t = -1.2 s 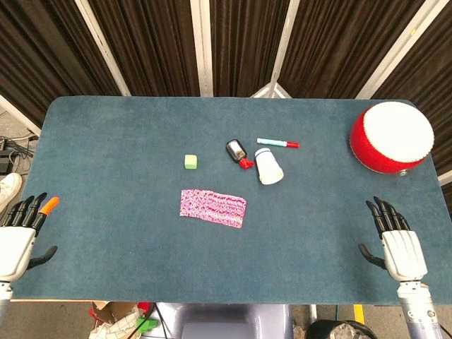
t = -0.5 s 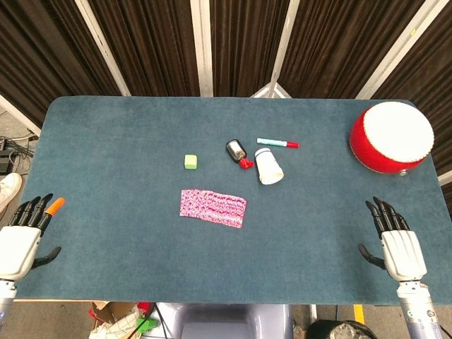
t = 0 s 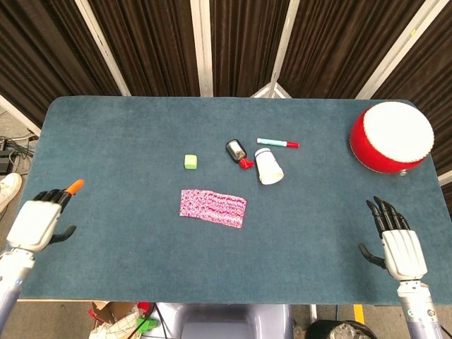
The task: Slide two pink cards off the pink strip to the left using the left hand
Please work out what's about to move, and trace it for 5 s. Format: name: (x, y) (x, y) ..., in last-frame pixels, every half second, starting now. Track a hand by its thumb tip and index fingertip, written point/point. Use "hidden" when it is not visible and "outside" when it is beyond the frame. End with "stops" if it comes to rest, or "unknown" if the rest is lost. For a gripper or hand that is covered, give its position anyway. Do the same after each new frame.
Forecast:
pink patterned card: (189, 203) (189, 203) (189, 203) (189, 203) (189, 203) (177, 201) (159, 199) (134, 204) (121, 206) stops
left robot hand: (75, 227)/(83, 182) (116, 203)/(131, 176) (155, 211)/(172, 191) (171, 217)/(188, 198) (175, 219)/(191, 201) (166, 217)/(178, 200) (151, 216)/(160, 198) (124, 219)/(133, 202) (113, 216)/(124, 197) (146, 209)/(160, 190) (176, 216)/(190, 198)

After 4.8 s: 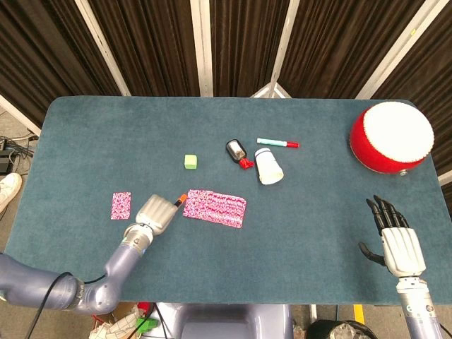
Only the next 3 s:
pink patterned card: (195, 204) (195, 204) (182, 197) (170, 188) (160, 179) (158, 176) (157, 174)
left robot hand: (172, 215)/(186, 196) (185, 218)/(197, 201) (173, 214)/(184, 196) (163, 204)/(173, 185) (153, 191)/(161, 172) (153, 175)/(159, 154) (124, 184)/(137, 150)

